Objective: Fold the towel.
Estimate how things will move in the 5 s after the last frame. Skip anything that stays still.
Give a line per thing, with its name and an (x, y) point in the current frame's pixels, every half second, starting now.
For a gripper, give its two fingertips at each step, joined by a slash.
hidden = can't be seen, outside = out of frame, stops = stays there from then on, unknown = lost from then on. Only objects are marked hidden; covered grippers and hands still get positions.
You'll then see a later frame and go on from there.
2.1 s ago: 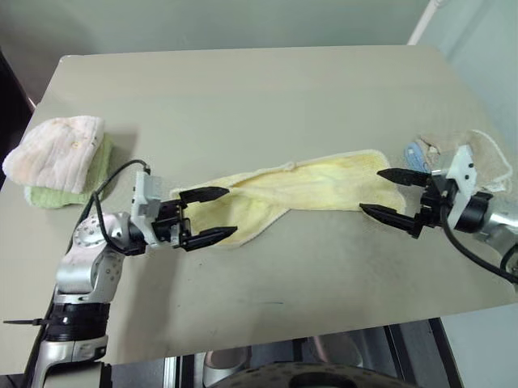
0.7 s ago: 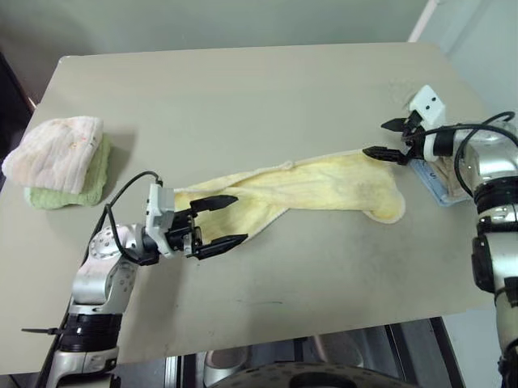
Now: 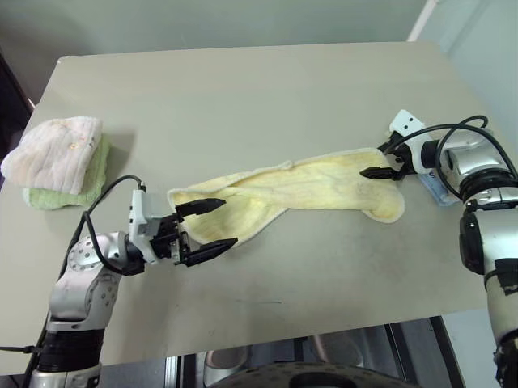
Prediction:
yellow towel: (288, 194) (288, 194) (292, 191) (297, 186) (298, 183) (300, 182) (299, 176) (287, 137) (278, 69) (274, 77) (268, 151)
left gripper: (227, 201)/(238, 240) (219, 204)/(232, 242) (205, 191)/(221, 228) (187, 171)/(207, 206) (177, 166)/(197, 199) (191, 176)/(200, 200) (191, 172)/(194, 176) (170, 115)/(175, 118) outside outside (134, 129)/(140, 133)
right gripper: (374, 151)/(359, 173) (370, 153)/(362, 164) (372, 141)/(368, 146) (377, 121)/(373, 126) (379, 117)/(376, 122) (386, 114)/(382, 119) (394, 107)/(390, 112) (411, 73)/(406, 78) outside outside (415, 147)/(411, 152)

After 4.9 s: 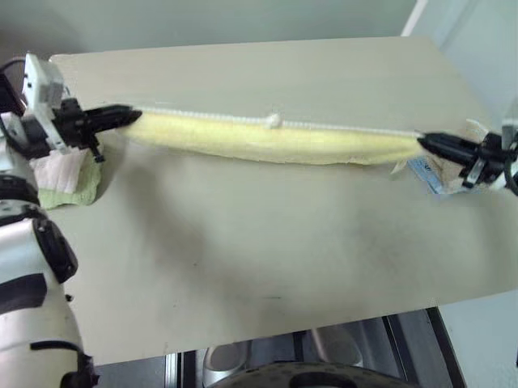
yellow towel: (274, 141) (255, 187) (248, 221) (245, 211) (246, 205) (248, 205) (248, 205) (249, 205) stops
left gripper: (136, 108)/(142, 113) (124, 189)/(129, 193) (109, 241)/(114, 244) (125, 192)/(129, 196) (138, 178)/(142, 181) (136, 161)/(149, 174) (128, 143)/(152, 167) (177, 134)/(195, 166) (228, 180)/(233, 216) (247, 191)/(251, 225) (254, 192)/(257, 226)
right gripper: (422, 135)/(417, 140) (400, 191)/(396, 195) (393, 239)/(390, 244) (383, 197)/(379, 201) (367, 178)/(364, 182) (371, 168)/(361, 181) (374, 156)/(357, 180) (381, 166)/(369, 175) (369, 214)/(363, 208) (366, 233)/(362, 214) (359, 230)/(355, 206)

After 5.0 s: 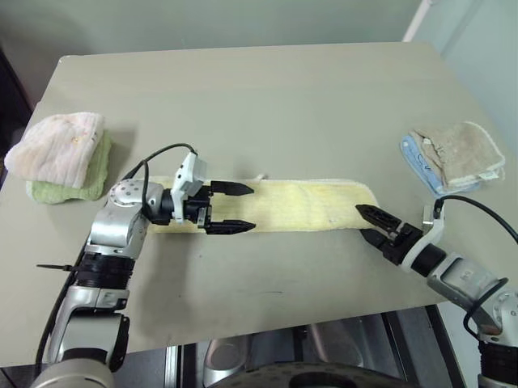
yellow towel: (253, 205) (257, 205) (258, 207) (260, 204) (241, 208) (235, 208) (229, 208) stops
left gripper: (254, 192)/(257, 226) (253, 197)/(255, 232) (253, 196)/(255, 232) (253, 194)/(254, 230) (253, 193)/(255, 228) (251, 192)/(254, 227) (249, 191)/(253, 226) (248, 190)/(252, 225) (245, 187)/(249, 221) stops
right gripper: (359, 230)/(355, 206) (366, 227)/(360, 207) (372, 219)/(368, 213) (376, 202)/(372, 197) (341, 213)/(338, 211) (313, 215)/(310, 215) (285, 217)/(282, 218) (283, 212)/(275, 225) (319, 196)/(306, 217) (314, 206)/(312, 209) (287, 190)/(286, 193)

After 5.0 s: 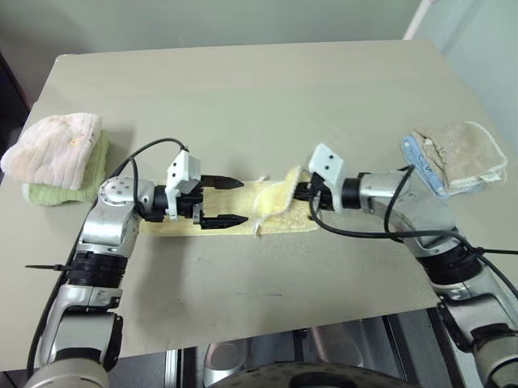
yellow towel: (227, 206) (227, 206) (227, 205) (227, 204) (227, 204) (227, 206) (227, 206) (225, 206) (223, 207) (220, 207) (216, 208)
left gripper: (244, 184)/(248, 218) (238, 178)/(243, 212) (258, 141)/(265, 176) (273, 175)/(276, 187) (281, 198)/(282, 201) (266, 221)/(268, 225) (270, 220)/(271, 223) (226, 167)/(234, 187) (165, 192)/(175, 201) (147, 207)/(158, 202) (136, 223)/(147, 204)
right gripper: (287, 190)/(286, 193) (265, 196)/(264, 199) (291, 148)/(287, 153) (304, 159)/(296, 164) (295, 176)/(293, 179) (294, 184)/(292, 187) (295, 185)/(294, 188) (304, 179)/(299, 189) (286, 184)/(272, 213) (282, 181)/(268, 209) (279, 180)/(264, 207)

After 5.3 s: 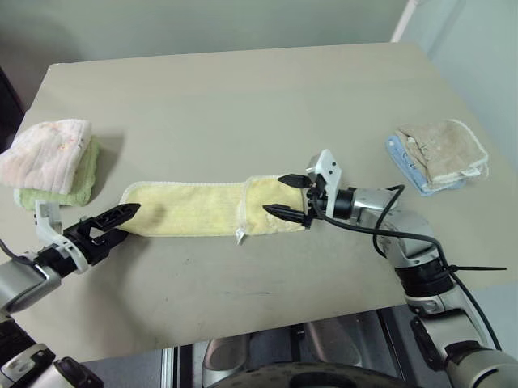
yellow towel: (214, 208) (215, 207) (217, 207) (226, 206) (241, 204) (257, 203) (265, 205) (265, 206) (266, 207) (268, 208) (270, 210)
left gripper: (129, 232)/(141, 205) (129, 222)/(137, 204) (129, 210)/(133, 203) (149, 194)/(152, 191) (195, 185)/(198, 184) (259, 191)/(262, 190) (294, 203)/(296, 201) (292, 194)/(297, 196) (268, 170)/(278, 184) (262, 176)/(271, 196) (277, 198)/(281, 210)
right gripper: (278, 179)/(262, 206) (282, 179)/(266, 205) (285, 179)/(269, 205) (290, 174)/(272, 200) (303, 166)/(283, 191) (327, 160)/(303, 182) (342, 162)/(315, 182) (344, 163)/(320, 181) (322, 162)/(309, 172) (286, 171)/(284, 174) (280, 187)/(278, 189)

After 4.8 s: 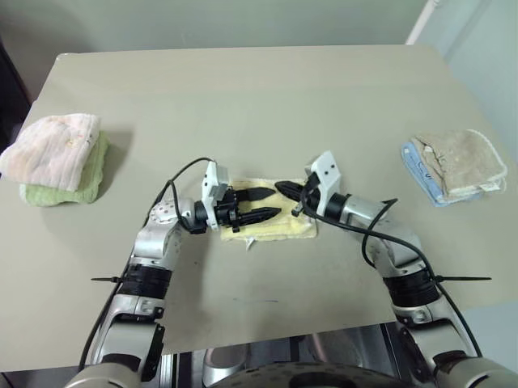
yellow towel: (269, 209) (270, 210) (270, 211) (270, 213) (270, 213) (270, 213) (269, 213) (267, 213) (267, 215) (285, 195) (348, 158)
left gripper: (276, 192)/(282, 210) (277, 202)/(280, 212) (271, 191)/(278, 212) (262, 180)/(265, 190) (254, 185)/(257, 197) (247, 190)/(249, 205) (237, 179)/(247, 216) (235, 175)/(246, 212) (237, 175)/(248, 212) (238, 164)/(252, 197) (252, 162)/(265, 191)
right gripper: (277, 183)/(274, 185) (286, 186)/(284, 188) (297, 168)/(295, 170) (309, 167)/(306, 170) (319, 179)/(311, 185) (329, 192)/(317, 200) (314, 205)/(306, 207) (291, 213)/(283, 212) (296, 216)/(293, 215) (311, 190)/(308, 189) (369, 150)/(366, 147)

